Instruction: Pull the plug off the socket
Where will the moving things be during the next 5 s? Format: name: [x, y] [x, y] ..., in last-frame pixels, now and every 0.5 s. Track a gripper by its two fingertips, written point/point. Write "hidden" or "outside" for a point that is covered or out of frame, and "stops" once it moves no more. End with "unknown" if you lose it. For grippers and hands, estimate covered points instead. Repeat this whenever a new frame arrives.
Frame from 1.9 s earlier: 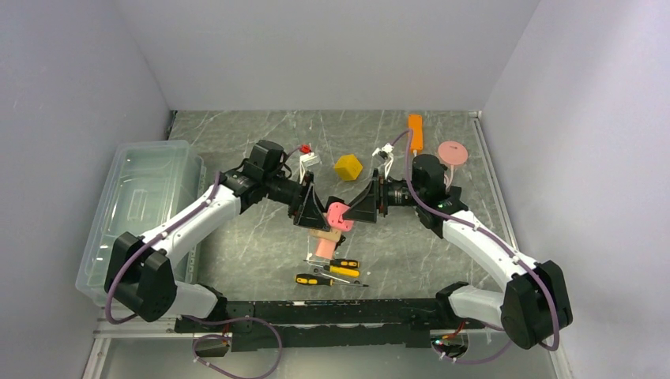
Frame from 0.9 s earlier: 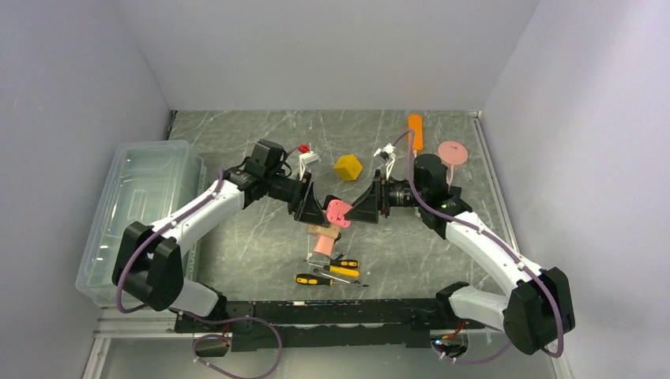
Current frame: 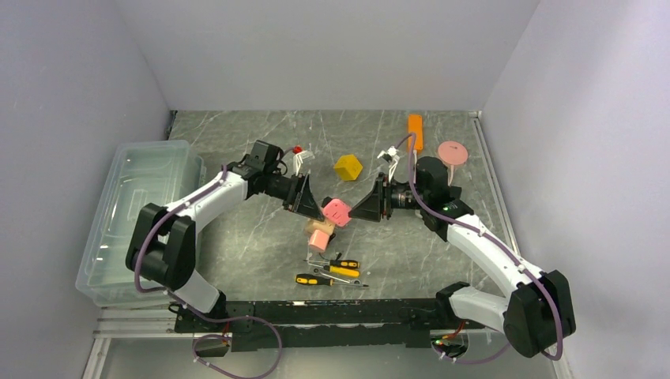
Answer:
tan cube socket: [320, 225] [318, 225] [318, 225] [317, 225] [316, 225] [316, 224] [312, 221] [305, 213] [297, 205] [291, 198] [292, 185]
pink square plug adapter: [337, 211] [341, 222] [341, 224] [340, 222] [339, 220] [343, 214] [351, 212] [368, 216] [384, 221] [396, 223] [396, 223]
small salmon charger plug: [318, 240] [315, 241] [315, 242] [315, 241] [315, 241] [313, 241] [309, 238] [303, 230] [298, 222] [295, 214] [299, 199]
black power adapter with cord: [329, 204] [330, 205] [329, 207] [327, 208] [326, 208] [325, 210] [321, 207] [311, 198] [300, 189] [292, 180] [288, 167]
robot's left gripper: [319, 218]/[324, 219] [318, 217]/[325, 217] [318, 218]/[325, 218] [315, 219]/[323, 217] [315, 220]/[323, 218] [315, 220]/[323, 218] [310, 216]/[319, 214] [288, 191]/[302, 192] [285, 193]/[300, 194] [285, 191]/[300, 191] [284, 176]/[299, 173]
robot's right gripper: [348, 214]/[351, 210] [341, 222]/[345, 215] [340, 223]/[349, 212] [335, 231]/[346, 220] [336, 226]/[344, 219] [339, 222]/[342, 220] [357, 201]/[361, 199] [397, 205]/[401, 206] [390, 220]/[396, 224] [390, 212]/[411, 224] [339, 203]/[361, 204]

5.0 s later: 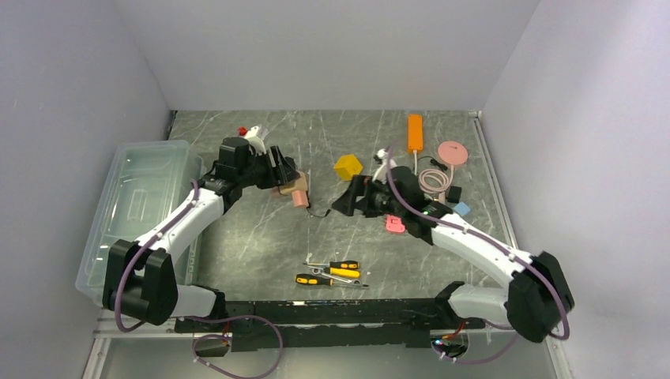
tan cube socket: [292, 183] [292, 188] [294, 188] [294, 187] [295, 188] [297, 189] [298, 189] [299, 191] stops
small salmon charger plug: [299, 198] [300, 201] [301, 200] [301, 199] [303, 201] [306, 203] [307, 202] stops
black power adapter with cord: [288, 165] [289, 170] [290, 169] [291, 168] [293, 169] [294, 170] [296, 170] [298, 171] stops
robot's left gripper: [284, 178]/[299, 175] [286, 183]/[300, 179] [286, 183]/[300, 179] [287, 181]/[301, 177] [289, 182]/[303, 179] [290, 186]/[305, 183] stops
robot's right gripper: [333, 205]/[354, 205] [292, 210]/[314, 207] [294, 208]/[310, 206] [295, 206]/[307, 206] [296, 209]/[307, 208] [301, 212]/[312, 208] [301, 210]/[313, 208] [303, 211]/[315, 209] [309, 216]/[320, 211] [304, 215]/[317, 212] [303, 212]/[315, 211]

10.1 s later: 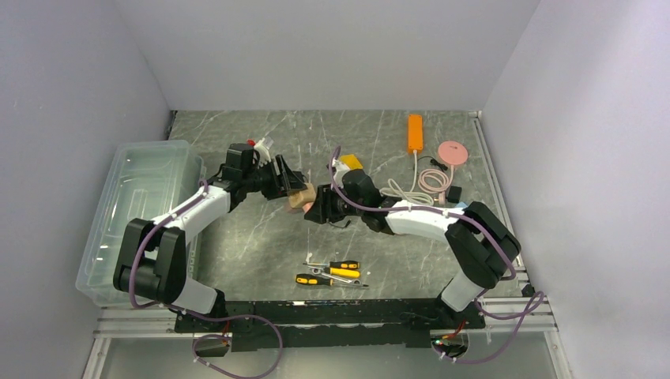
tan cube socket: [301, 196] [298, 193] [295, 191] [296, 189] [297, 188] [301, 188] [314, 194] [324, 209] [323, 213] stops
small salmon charger plug: [311, 208] [308, 214] [307, 218] hidden hidden [366, 217] stops
black power adapter with cord: [297, 178] [294, 175] [292, 172] [294, 170] [296, 169] [301, 167] [318, 173] [330, 189] [332, 193] stops
robot's left gripper: [293, 191]/[305, 186] [289, 187]/[301, 181] [286, 185]/[299, 179] [288, 182]/[300, 179] [290, 183]/[302, 180] [293, 180]/[304, 178] [309, 178]/[318, 184] [315, 194]/[326, 209] [317, 197]/[327, 212] stops
robot's right gripper: [305, 217]/[314, 215] [301, 222]/[311, 221] [306, 221]/[316, 219] [361, 215]/[374, 216] [362, 218]/[375, 219] [357, 218]/[378, 218] [355, 192]/[378, 194] [337, 197]/[353, 202] [327, 194]/[340, 199] [326, 192]/[336, 196] [329, 191]/[336, 194]

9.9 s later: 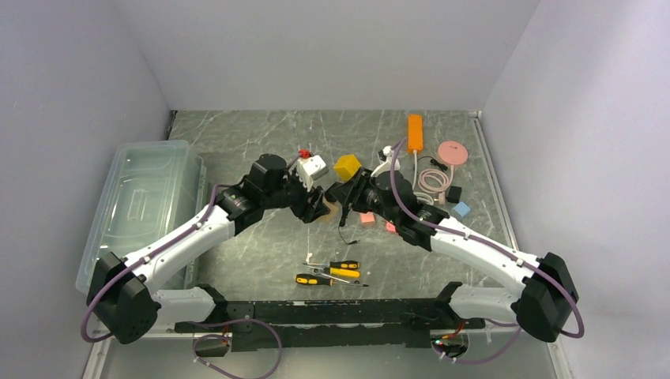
tan cube socket: [327, 211] [327, 213] [328, 214] [329, 215] [330, 212] [331, 216] [332, 213] [333, 215] [326, 216] [320, 213] [312, 202]
black power adapter with cord: [335, 193] [336, 194] [338, 196] [339, 197] [340, 193] [341, 198] [342, 195] [342, 198] [346, 196] [357, 193] [380, 187]
robot's left gripper: [318, 195]/[328, 209] [317, 199]/[327, 213] [319, 196]/[328, 211] [321, 202]/[330, 217] [324, 195]/[332, 211] [326, 202]/[333, 217] [325, 196]/[334, 211] [324, 202]/[332, 216] [326, 197]/[335, 212] [312, 202]/[322, 214] [303, 191]/[315, 200]
robot's right gripper: [332, 191]/[341, 193] [332, 194]/[342, 195] [336, 193]/[344, 196] [335, 199]/[346, 201] [340, 191]/[349, 195] [339, 199]/[350, 202] [342, 191]/[351, 196] [338, 198]/[349, 201] [343, 193]/[352, 197] [347, 196]/[356, 199] [387, 171]/[398, 176]

